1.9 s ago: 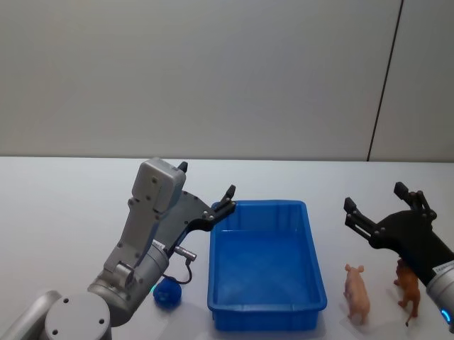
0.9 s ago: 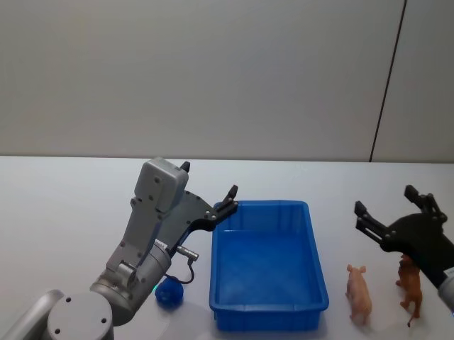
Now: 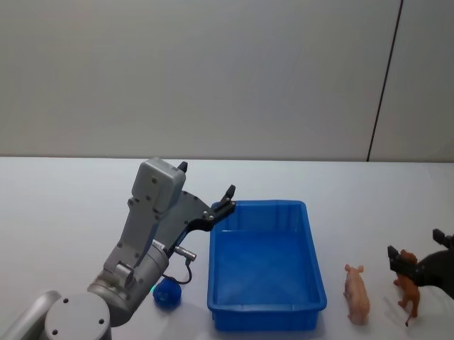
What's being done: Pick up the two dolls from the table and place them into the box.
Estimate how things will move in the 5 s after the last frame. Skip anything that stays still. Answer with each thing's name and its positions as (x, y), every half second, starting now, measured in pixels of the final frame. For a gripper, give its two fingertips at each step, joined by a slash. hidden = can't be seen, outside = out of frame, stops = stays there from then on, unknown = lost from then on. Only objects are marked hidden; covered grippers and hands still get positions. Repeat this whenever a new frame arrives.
brown toy lion: (408, 282) (408, 282) (408, 282) (409, 282) (407, 254) (392, 219) (348, 209) (297, 246) (255, 255) stops
robot's right gripper: (389, 253)/(432, 236) (393, 274)/(433, 260) (392, 287)/(428, 276) (396, 287)/(415, 282) (398, 261)/(413, 257) (382, 224)/(397, 218) (337, 212)/(351, 204) (286, 242)/(301, 229) (267, 256)/(297, 229) (296, 243)/(333, 219) (327, 264)/(365, 243)

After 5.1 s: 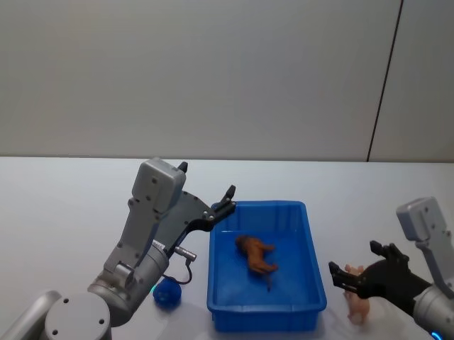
brown toy lion: (256, 256) (256, 256) (256, 256) (256, 256) (256, 256) (255, 256) (253, 254) (250, 253) (247, 254) (244, 255) (242, 256)
pink toy pig: (357, 294) (357, 294) (356, 292) (356, 290) (356, 271) (344, 257) (313, 267) (286, 276) (279, 277) (272, 278) (267, 279)
robot's left gripper: (183, 164)/(229, 186) (183, 164)/(229, 186) (183, 164)/(229, 186) (183, 164)/(229, 186) (183, 164)/(229, 186) (183, 164)/(229, 186) (183, 164)/(229, 186) (183, 164)/(229, 186) (183, 164)/(229, 186) (183, 164)/(229, 186) (164, 169)/(211, 191)
robot's right gripper: (331, 268)/(369, 247) (340, 294)/(377, 275) (334, 306)/(370, 288) (339, 302)/(359, 294) (345, 285)/(360, 279) (338, 248)/(353, 241) (304, 231)/(318, 222) (279, 241)/(303, 224) (286, 232)/(322, 210) (318, 226)/(355, 203) (330, 225)/(367, 202)

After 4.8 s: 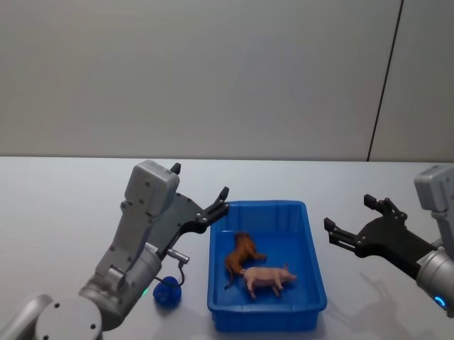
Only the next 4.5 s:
blue ball toy: (167, 293) (167, 293) (167, 293) (167, 293) (167, 293) (169, 293) (172, 290) (190, 247) (225, 246) hidden
robot's left gripper: (177, 165)/(222, 188) (148, 185)/(195, 204) (145, 221)/(188, 240) (152, 249)/(191, 269) (154, 265)/(191, 286) (158, 276)/(184, 291) (168, 279)/(178, 286) (180, 244)/(188, 249) (226, 192)/(237, 200) (252, 171)/(283, 194)

